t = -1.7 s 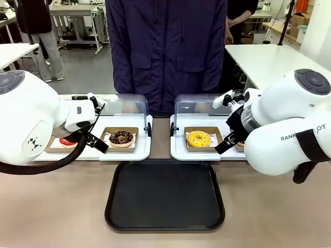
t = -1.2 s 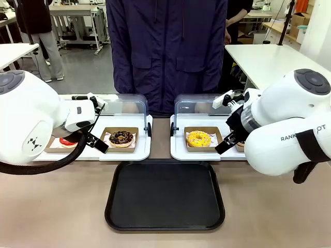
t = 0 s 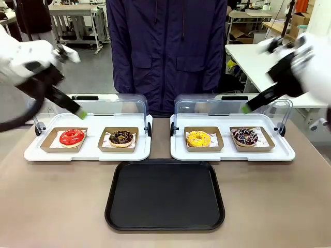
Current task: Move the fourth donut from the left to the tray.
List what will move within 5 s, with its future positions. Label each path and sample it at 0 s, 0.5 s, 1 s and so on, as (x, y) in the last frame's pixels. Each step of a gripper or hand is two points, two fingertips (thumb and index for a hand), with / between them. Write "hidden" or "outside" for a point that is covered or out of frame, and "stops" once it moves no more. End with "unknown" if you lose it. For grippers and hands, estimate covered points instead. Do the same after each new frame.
robot's left gripper: (87, 120)/(73, 110) (23, 109)/(23, 97) outside outside/(2, 110) stops
robot's right gripper: (265, 100)/(246, 109) outside/(326, 95) outside outside stops

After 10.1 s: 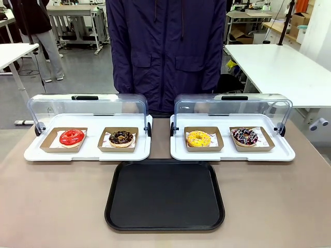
hand on the left: (137, 116)/(132, 122) (137, 116)/(132, 122) (137, 116)/(132, 122) (136, 116)/(131, 122) (134, 116)/(130, 122) (119, 115)/(114, 122) (121, 115)/(116, 122) (129, 115)/(124, 122) (133, 116)/(128, 122) stops
hand on the right: (195, 115)/(199, 121) (200, 112)/(205, 119) (225, 93)/(228, 104) (260, 76)/(262, 92) (260, 83)/(263, 98) stops
robot's right gripper: outside outside outside outside outside outside outside outside (318, 92)/(321, 110) (287, 119)/(292, 139) (282, 124)/(287, 143)

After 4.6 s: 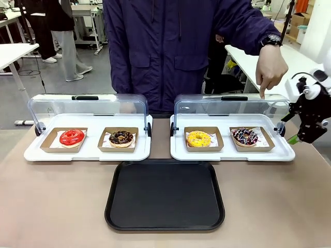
hand on the right: (259, 85)/(262, 98) (259, 85)/(262, 98) (259, 85)/(262, 98) (260, 85)/(262, 98) (260, 85)/(262, 98) (259, 85)/(262, 98) (259, 85)/(262, 98) (258, 85)/(262, 98) (258, 85)/(262, 98) (228, 86)/(231, 93) (208, 92)/(212, 97)
robot's right gripper: (284, 122)/(289, 142) (282, 123)/(287, 143) (279, 125)/(284, 145) (272, 132)/(276, 151) (267, 135)/(272, 155) (265, 134)/(270, 154) (264, 135)/(268, 153) (263, 143)/(265, 148) (263, 146)/(264, 149) (264, 148)/(264, 148) (264, 148)/(264, 149)

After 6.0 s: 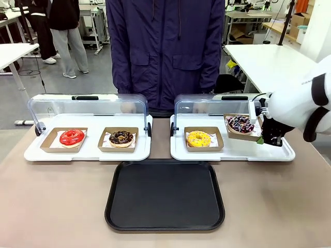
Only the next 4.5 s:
chocolate donut with colorful sprinkles in a cardboard box: (245, 128) (221, 139) (198, 150) (176, 162) (160, 179) (159, 181) stops
robot's right gripper: (259, 142)/(259, 143) (249, 140)/(249, 141) (219, 158)/(220, 158) (194, 179)/(194, 180) (179, 196)/(179, 197) (178, 202)/(178, 202) (179, 187)/(178, 210) (178, 179)/(177, 202) (184, 169)/(182, 199) (182, 173)/(181, 203)

